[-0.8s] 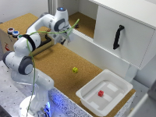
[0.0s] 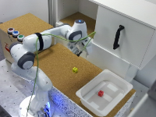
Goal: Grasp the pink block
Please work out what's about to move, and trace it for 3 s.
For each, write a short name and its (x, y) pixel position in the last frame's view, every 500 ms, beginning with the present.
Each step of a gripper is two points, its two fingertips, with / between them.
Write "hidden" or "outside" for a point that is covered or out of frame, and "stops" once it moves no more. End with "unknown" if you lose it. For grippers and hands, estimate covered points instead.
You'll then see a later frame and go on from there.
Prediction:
gripper: (87, 54)/(82, 49) (96, 62)/(90, 57) (104, 69)/(97, 65) (108, 76)/(100, 72) (109, 84)/(100, 79) (109, 88)/(100, 84) (109, 92)/(100, 88)

